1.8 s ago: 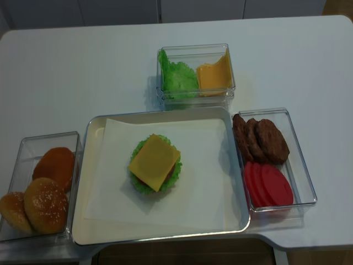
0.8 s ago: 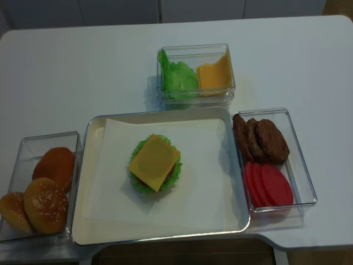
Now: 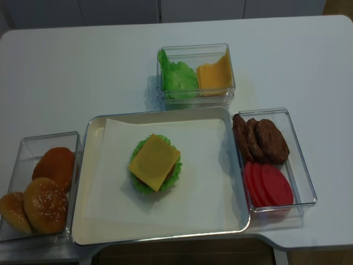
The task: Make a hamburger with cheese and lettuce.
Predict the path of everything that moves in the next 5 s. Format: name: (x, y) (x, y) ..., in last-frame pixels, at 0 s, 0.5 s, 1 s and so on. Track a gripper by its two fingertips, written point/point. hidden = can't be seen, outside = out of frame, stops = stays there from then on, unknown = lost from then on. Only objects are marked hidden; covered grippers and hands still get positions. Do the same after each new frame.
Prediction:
black gripper: outside outside (4, 198)/(0, 213) (5, 207)/(0, 223) (11, 207)/(0, 227) (18, 193)/(1, 220) (21, 190)/(2, 221) (20, 200)/(1, 226) (18, 201)/(0, 226) (18, 199)/(1, 225) (18, 201)/(3, 223)

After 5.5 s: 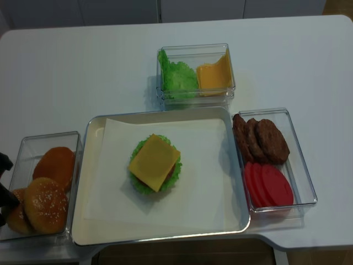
sesame top bun: (46, 205) (46, 205) (46, 205) (46, 204) (44, 206) (45, 206) (53, 206) stops
black gripper: (18, 202)/(5, 222) (18, 201)/(7, 218) (18, 200)/(7, 216) (17, 195)/(8, 207) (13, 193)/(6, 204) (10, 192)/(5, 200) (10, 193)/(2, 205) (32, 182)/(13, 203) (41, 186)/(22, 204) (50, 190)/(31, 206) (58, 193)/(39, 207)

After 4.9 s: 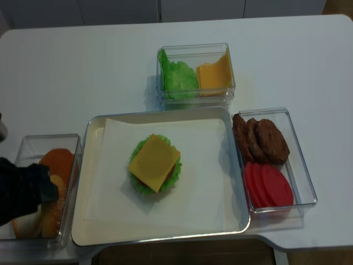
sesame top bun: (54, 206) (54, 206) (54, 206) (53, 206) (53, 206) (52, 206) (46, 191) (56, 156) (79, 129) (106, 120) (120, 118)
black gripper: (57, 193)/(39, 207) (59, 193)/(40, 207) (59, 195)/(40, 208) (59, 197)/(42, 209) (58, 198)/(42, 208) (58, 198)/(42, 208) (52, 184)/(36, 193) (60, 148)/(45, 159) (81, 121)/(66, 133) (105, 112)/(92, 124) (117, 109)/(105, 123)

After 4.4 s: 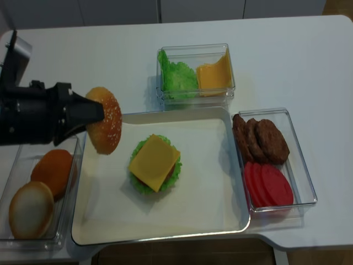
sesame top bun: (104, 120) (117, 119) (132, 119) (146, 129) (146, 133) (151, 140) (155, 146) (156, 148) (156, 147) (157, 146) (155, 149)
black gripper: (103, 112)/(89, 125) (115, 109)/(103, 123) (127, 109)/(117, 124) (142, 118)/(131, 133) (142, 120)/(132, 136) (147, 128)/(137, 143) (152, 134)/(141, 149) (153, 135)/(141, 151) (153, 134)/(142, 151) (153, 133)/(144, 150) (152, 141)/(142, 157)

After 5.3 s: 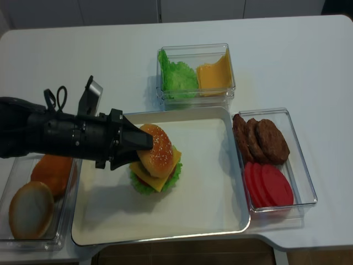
sesame top bun: (155, 151) (152, 154) (152, 156) (150, 156) (148, 156) stops
black gripper: (152, 142)/(141, 158) (152, 148)/(140, 165) (153, 149)/(138, 167) (150, 151)/(137, 168) (148, 153)/(135, 169) (151, 155)/(137, 169) (153, 158)/(138, 170) (153, 159)/(138, 171) (151, 160)/(136, 170) (150, 158)/(135, 167) (148, 149)/(133, 158)

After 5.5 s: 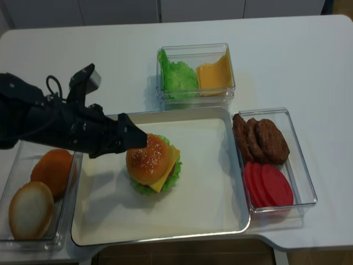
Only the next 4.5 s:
sesame top bun: (147, 159) (147, 159) (148, 160) (150, 160) (151, 161) (152, 161) stops
black gripper: (147, 140)/(131, 149) (147, 137)/(131, 146) (149, 139)/(132, 149) (152, 143)/(135, 154) (154, 146)/(136, 157) (154, 146)/(136, 156) (154, 145)/(136, 155) (153, 144)/(134, 154) (149, 138)/(131, 147) (144, 130)/(127, 139)

